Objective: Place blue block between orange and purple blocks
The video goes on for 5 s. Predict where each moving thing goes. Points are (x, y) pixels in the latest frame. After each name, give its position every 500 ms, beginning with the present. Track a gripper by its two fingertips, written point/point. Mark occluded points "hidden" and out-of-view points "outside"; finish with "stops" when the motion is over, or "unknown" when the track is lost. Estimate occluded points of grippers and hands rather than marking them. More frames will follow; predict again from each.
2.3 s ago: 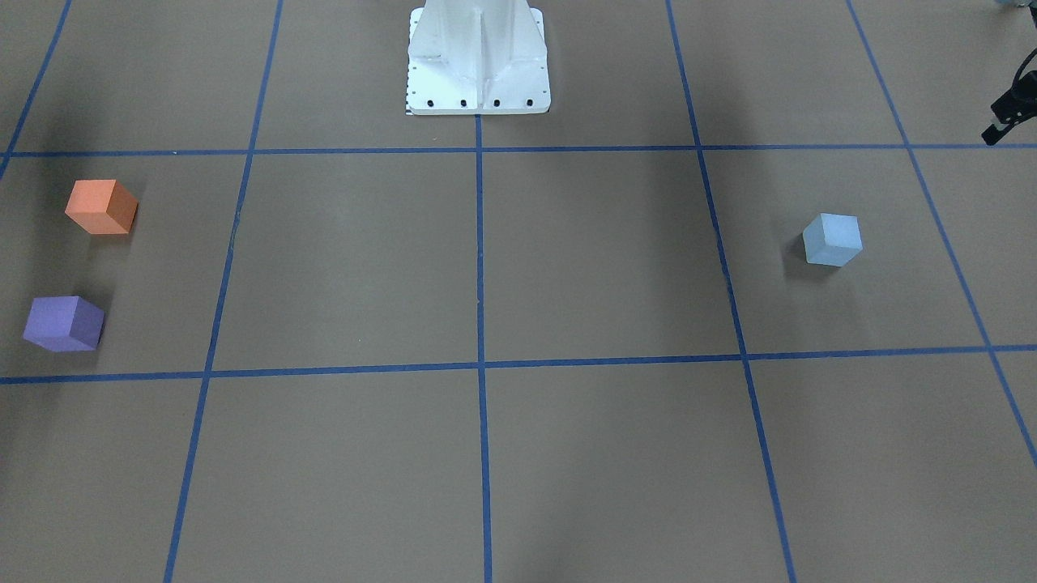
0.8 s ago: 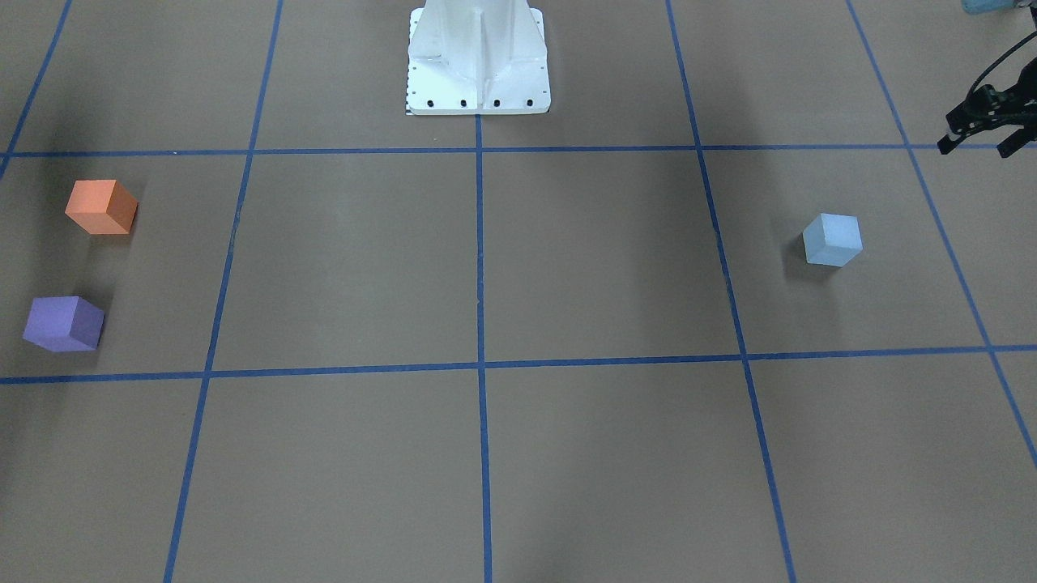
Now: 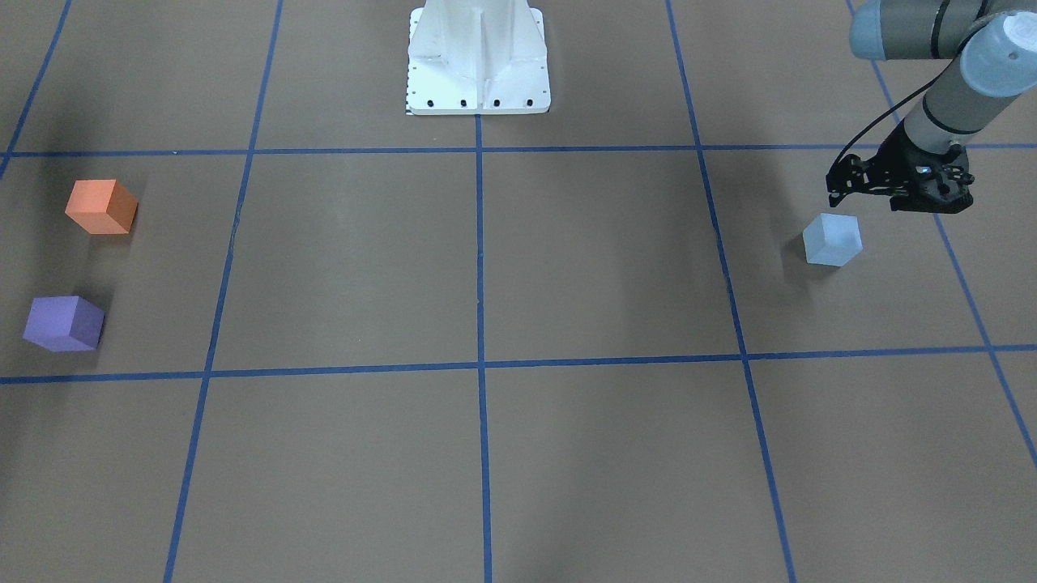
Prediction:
light blue block: (833, 240) (833, 240) (833, 240) (833, 241) (767, 240) (680, 239) (586, 240) (478, 246) (370, 252) (351, 254) (350, 254)
robot's left gripper: (890, 207)/(834, 203) (876, 227)/(822, 225) (866, 234)/(812, 232) (862, 241)/(809, 240) (842, 246)/(810, 245) (757, 247)/(728, 247) (577, 234)/(548, 236) (416, 248)/(382, 252) (376, 258)/(343, 261) (380, 251)/(322, 247) (398, 242)/(334, 238)
robot's right gripper: outside outside outside outside outside (17, 216)/outside (103, 220)/(48, 239) (185, 232)/(133, 244) (213, 228)/(160, 241) (235, 223)/(183, 238) (260, 226)/(207, 240)

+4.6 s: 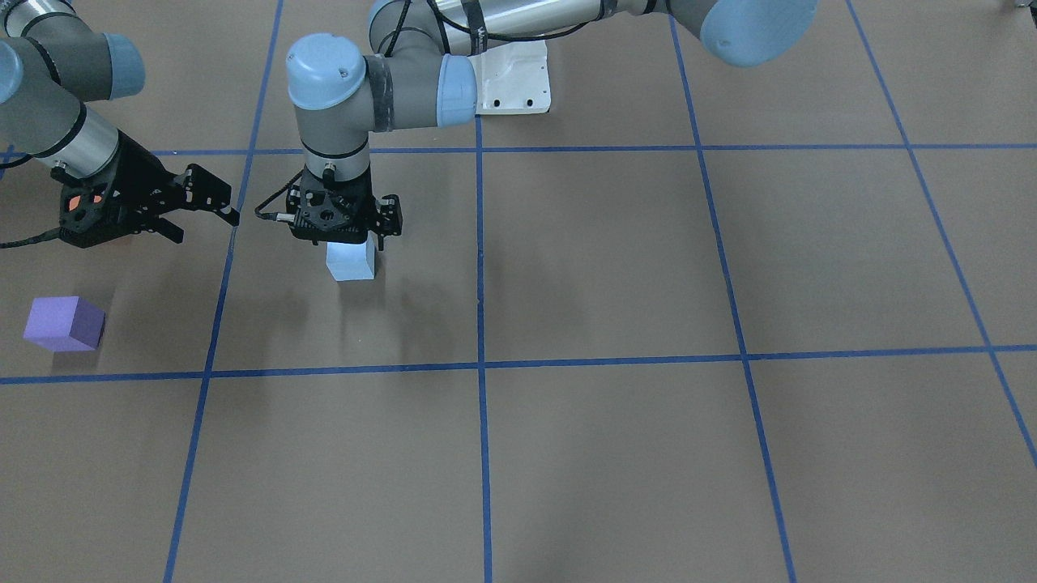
light blue block: (350, 254) (350, 254) (350, 254) (350, 254) (350, 254) (352, 255) (345, 255) (194, 246) (99, 244) (77, 250) (65, 256)
robot's left gripper: (380, 250)/(321, 245) (417, 242)/(352, 239) (544, 242)/(481, 238) (596, 234)/(536, 230) (599, 234)/(539, 230) (599, 234)/(539, 230) (600, 235)/(540, 231) (599, 232)/(539, 230) stops
robot's right gripper: (238, 222)/(185, 237) (272, 228)/(219, 241) (338, 231)/(286, 238) (378, 239)/(324, 243) (374, 249)/(322, 253) (378, 253)/(327, 258) (375, 256)/(336, 260) (248, 248)/(212, 252) (94, 237)/(56, 238) (77, 246)/(40, 244) (83, 257)/(47, 255)

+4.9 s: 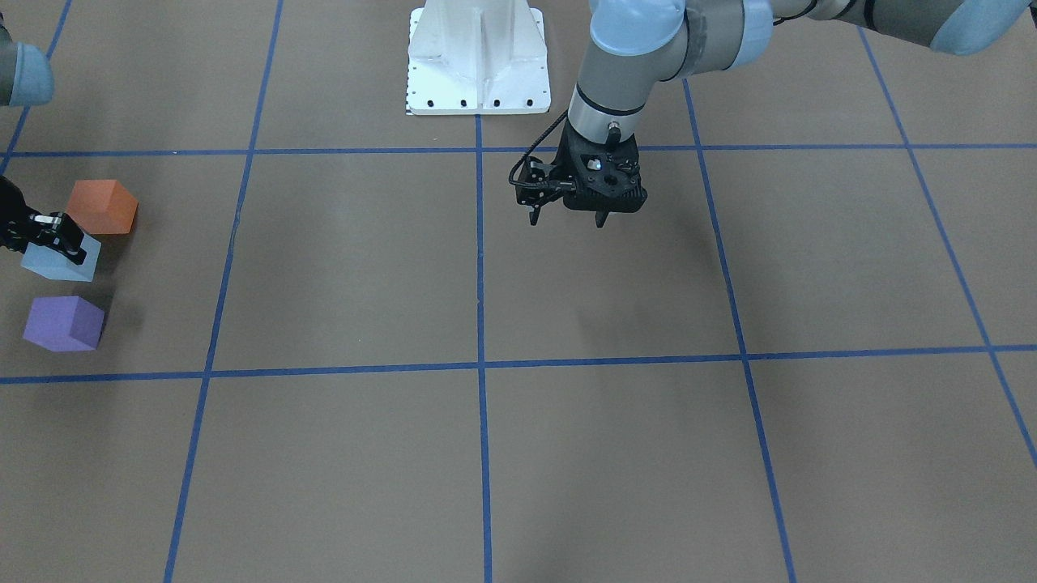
light blue block: (62, 254) (76, 260) (83, 263) stops
robot's left gripper: (596, 226)/(536, 224) (595, 226)/(535, 223) (595, 225)/(535, 223) (594, 225)/(534, 222) (593, 225)/(533, 222) (593, 224)/(533, 222) (592, 223)/(532, 221) (605, 222)/(544, 220) (702, 201)/(641, 197) (888, 187)/(820, 178) outside/(1018, 174)
robot's right gripper: (80, 257)/(44, 255) (93, 259)/(58, 258) (105, 268)/(71, 267) (108, 267)/(75, 266) (106, 266)/(72, 265) (101, 266)/(68, 265) (106, 264)/(56, 262) (104, 256)/(48, 258) (60, 248)/(5, 253) (6, 241)/outside outside

